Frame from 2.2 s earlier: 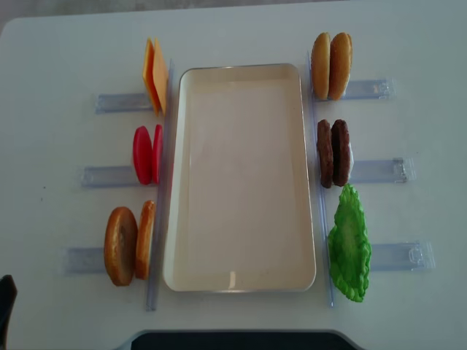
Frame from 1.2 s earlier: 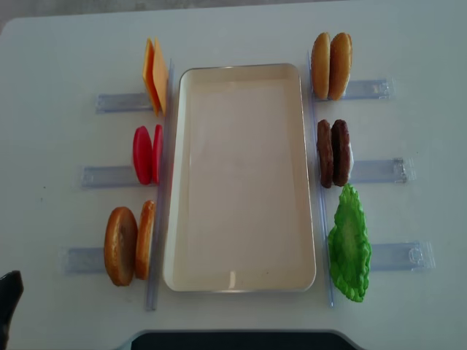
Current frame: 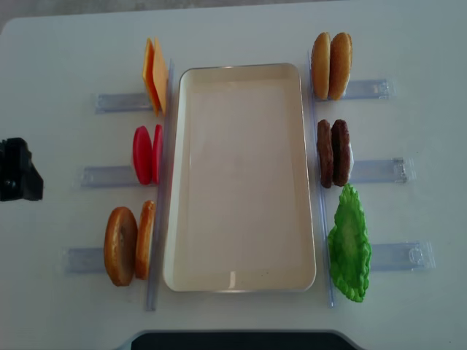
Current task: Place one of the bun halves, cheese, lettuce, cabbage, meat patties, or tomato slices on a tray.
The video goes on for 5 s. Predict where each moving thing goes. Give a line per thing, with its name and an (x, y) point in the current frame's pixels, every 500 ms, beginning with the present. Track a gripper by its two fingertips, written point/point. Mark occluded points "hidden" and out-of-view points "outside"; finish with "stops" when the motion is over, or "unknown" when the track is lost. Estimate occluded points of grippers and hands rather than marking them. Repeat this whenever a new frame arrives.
robot's left gripper: outside/(28, 195) outside/(34, 196) outside/(49, 191) (21, 210)/(80, 195) (68, 224)/(128, 211) (85, 235)/(144, 219) (98, 243)/(157, 228) (106, 244)/(164, 229) (122, 238)/(177, 223) (123, 238)/(178, 226) (127, 239)/(181, 229)

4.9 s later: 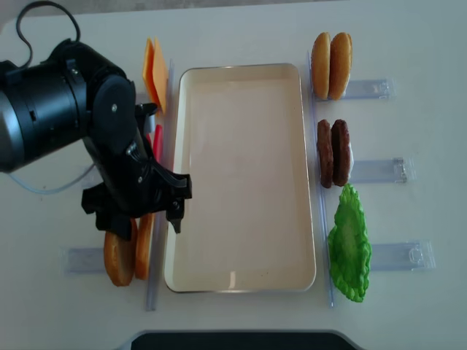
flat bun half with white cut face: (145, 240) (145, 240) (145, 240) (144, 239) (144, 233) (156, 216) (168, 198) (180, 191) (192, 187) (205, 182) (202, 179)
robot's left gripper: (126, 238)/(180, 227) (129, 240)/(182, 231) (136, 242)/(168, 238) (140, 243)/(152, 242) (137, 233)/(149, 232) (144, 193)/(155, 190) (151, 195)/(163, 194) (191, 193)/(201, 191) (195, 186)/(204, 181) (205, 184)/(212, 180) (201, 182)/(207, 178)

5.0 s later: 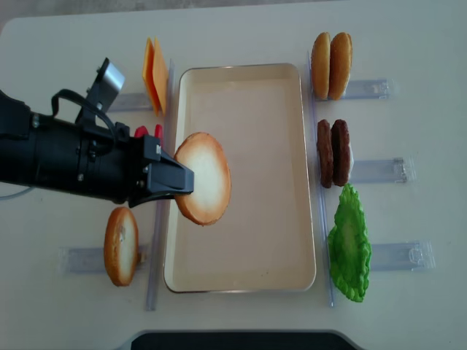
flat bun half with white cut face: (202, 179) (192, 175) (219, 166) (237, 191) (248, 203) (249, 198) (250, 201) (249, 203) (246, 208) (245, 211) (244, 215)
robot's left gripper: (201, 182)/(207, 178) (186, 182)/(193, 179) (215, 173)/(221, 169) (240, 194)/(245, 191) (250, 202)/(256, 198) (250, 200)/(256, 196) (251, 203)/(256, 199) (247, 205)/(258, 196) (241, 218)/(254, 207) (236, 224)/(253, 211) (231, 233)/(256, 215)

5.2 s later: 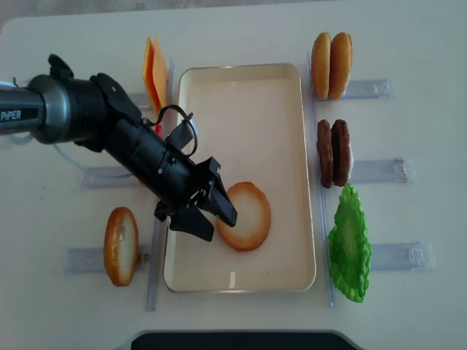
robot's left gripper: (227, 231)/(254, 214) (234, 183)/(262, 165) (212, 98)/(244, 82) (177, 75)/(212, 63) (89, 53)/(124, 44) (4, 60)/(40, 53) outside/(24, 19) outside outside outside outside/(28, 279)

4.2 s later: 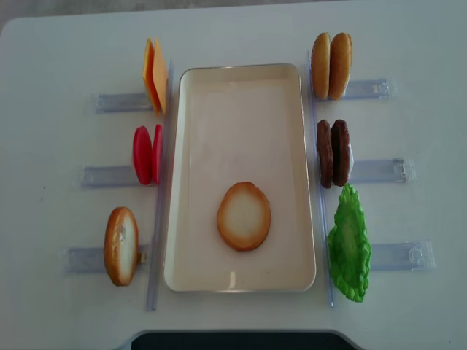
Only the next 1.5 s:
robot's left gripper: outside outside/(9, 262) outside/(33, 280) outside/(32, 267)

